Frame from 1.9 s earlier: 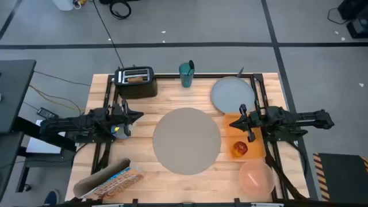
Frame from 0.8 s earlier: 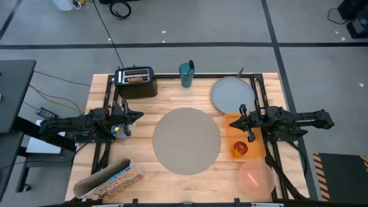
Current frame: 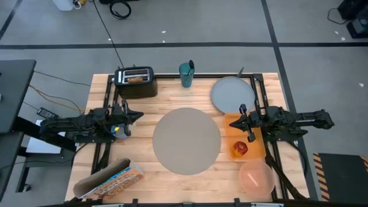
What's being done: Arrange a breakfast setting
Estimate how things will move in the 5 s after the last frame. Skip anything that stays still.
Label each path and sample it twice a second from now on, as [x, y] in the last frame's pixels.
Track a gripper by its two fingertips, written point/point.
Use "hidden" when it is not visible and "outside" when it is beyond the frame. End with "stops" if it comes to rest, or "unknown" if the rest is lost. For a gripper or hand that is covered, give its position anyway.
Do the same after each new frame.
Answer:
robot's left gripper: [144, 114]/[144, 114] [144, 114]/[144, 114] [143, 112]/[143, 112] [136, 97]/[136, 98] [144, 89]/[144, 89] [139, 104]/[139, 104] [125, 123]/[129, 124] [124, 130]/[130, 131] [125, 131]/[130, 132] [132, 130]/[133, 130] [170, 124]/[170, 125]
robot's right gripper: [229, 125]/[229, 125] [229, 125]/[229, 125] [229, 125]/[229, 125] [229, 125]/[229, 125] [230, 114]/[230, 114] [229, 103]/[229, 103] [212, 111]/[213, 108] [208, 117]/[209, 112] [211, 110]/[212, 105] [221, 109]/[222, 103] [224, 113]/[225, 107]

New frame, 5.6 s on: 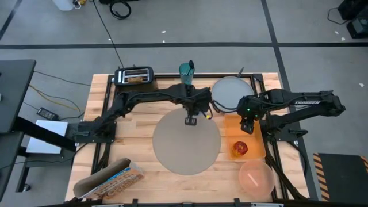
robot's right gripper: [241, 124]/[242, 118] [242, 120]/[244, 114] [236, 118]/[239, 112] [229, 116]/[232, 109] [229, 116]/[231, 109] stops

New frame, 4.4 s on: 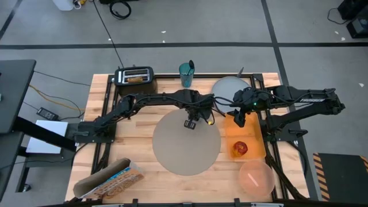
small blue cup: hidden hidden hidden hidden hidden [197, 110] [197, 110] [193, 111] [183, 114] stops
round grey placemat: [186, 142] [186, 142] [186, 142] [186, 142] [186, 142] [186, 142] [186, 142] [185, 143] [181, 147] stops
robot's left gripper: [199, 115]/[198, 117] [199, 115]/[198, 118] [197, 117]/[197, 117] [198, 114]/[198, 115] [199, 112]/[197, 117] [191, 105]/[190, 111] [178, 93]/[178, 100] [172, 94]/[173, 101] [171, 96]/[171, 104] [171, 96]/[171, 103] [172, 108]/[172, 115]
robot's right gripper: [227, 114]/[230, 107] [227, 114]/[230, 107] [227, 114]/[230, 107] [227, 114]/[230, 107] [227, 112]/[230, 106] [222, 110]/[226, 104] [218, 107]/[223, 103] [210, 102]/[216, 100] [209, 103]/[214, 102] [209, 100]/[213, 99] [207, 102]/[211, 98]

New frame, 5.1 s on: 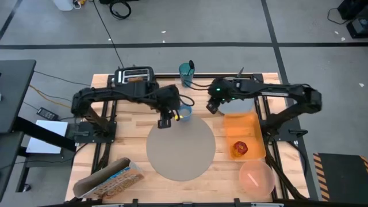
small blue cup: [185, 112] hidden hidden hidden hidden hidden hidden hidden hidden hidden [195, 112]
round grey placemat: [181, 147] [181, 147] [181, 147] [181, 147] [181, 146] [183, 144] [184, 140] stops
robot's left gripper: [174, 110]/[174, 116] [187, 114]/[187, 120] [188, 116]/[188, 122] [188, 118]/[188, 118] [196, 120]/[196, 121] [197, 122]/[198, 123] [197, 118]/[197, 119] [198, 116]/[199, 120] [193, 113]/[193, 119] [189, 107]/[189, 113] [185, 109]/[185, 115]
robot's right gripper: [208, 102]/[211, 98] [213, 103]/[215, 98] [213, 104]/[215, 99] [216, 105]/[218, 100] [220, 108]/[222, 103] [223, 113]/[224, 108] [223, 115]/[224, 110] [226, 107]/[229, 103] [237, 96]/[242, 95] [247, 108]/[252, 109] [247, 109]/[252, 112]

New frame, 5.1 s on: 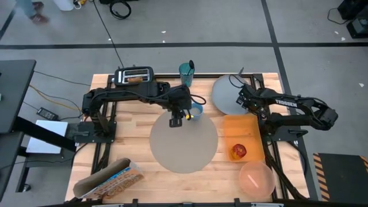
blue-grey plate: [233, 95] [229, 96] [229, 95] [238, 84] [234, 78] [217, 94] [189, 129] [173, 151] [171, 156] [169, 161] [168, 164]
robot's left gripper: [185, 109]/[185, 115] [185, 108]/[185, 115] [189, 108]/[189, 114] [192, 112]/[193, 118] [186, 116]/[186, 124] [168, 95]/[170, 102] [161, 94]/[163, 101] [141, 106]/[141, 115] [133, 109]/[132, 117] stops
robot's right gripper: [246, 109]/[250, 112] [245, 106]/[248, 107] [249, 105]/[250, 105] [263, 88]/[263, 89] [266, 70]/[266, 70] [246, 84]/[246, 84] [210, 117]/[211, 117] [197, 140]/[197, 140] [192, 153]/[192, 153] [189, 152]/[190, 152] [188, 152]/[192, 150]

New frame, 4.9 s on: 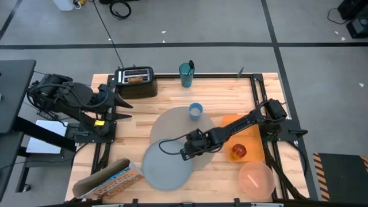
translucent pink bowl: [256, 180] [256, 180] [256, 180] [256, 180] [256, 180] [255, 182] [252, 186] [250, 191] [200, 169] [185, 147] [186, 141]
robot's left gripper: [133, 108]/[132, 116] [133, 108]/[132, 116] [133, 108]/[132, 116] [132, 108]/[132, 116] [135, 110]/[134, 118] [137, 118]/[135, 126] [135, 122]/[133, 131] [135, 122]/[133, 131] [135, 122]/[133, 131] [135, 122]/[133, 131] [137, 118]/[136, 126]
robot's right gripper: [188, 154]/[192, 152] [189, 145]/[191, 142] [187, 149]/[189, 145] [199, 158]/[202, 154] [233, 184]/[239, 181] [238, 182]/[244, 181] [238, 185]/[239, 185] [232, 199]/[232, 199] [193, 187]/[193, 187] [195, 162]/[194, 162] [200, 153]/[200, 153]

